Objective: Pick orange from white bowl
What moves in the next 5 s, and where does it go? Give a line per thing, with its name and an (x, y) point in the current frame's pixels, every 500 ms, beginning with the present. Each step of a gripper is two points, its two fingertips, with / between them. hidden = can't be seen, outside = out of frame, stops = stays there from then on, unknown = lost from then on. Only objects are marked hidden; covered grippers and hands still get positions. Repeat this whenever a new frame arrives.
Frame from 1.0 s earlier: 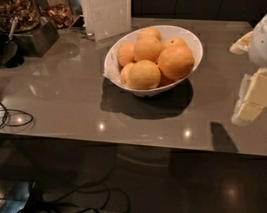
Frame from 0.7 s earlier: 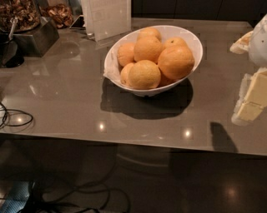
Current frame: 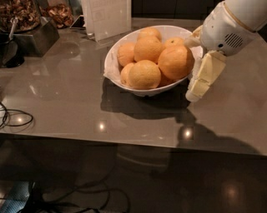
large orange: (176, 62) (176, 62) (176, 62) (176, 62) (176, 62) (176, 62) (176, 62) (176, 62) (174, 64) (177, 61) (186, 53)
robot gripper with yellow fingers: (191, 99)/(184, 43) (187, 97)/(180, 43) (173, 92)/(165, 43) (173, 92)/(165, 43) (175, 92)/(166, 44) (175, 92)/(168, 46) (172, 89)/(167, 47) (169, 82)/(166, 52) (168, 80)/(166, 53) (171, 78)/(168, 50) (182, 72)/(175, 41)

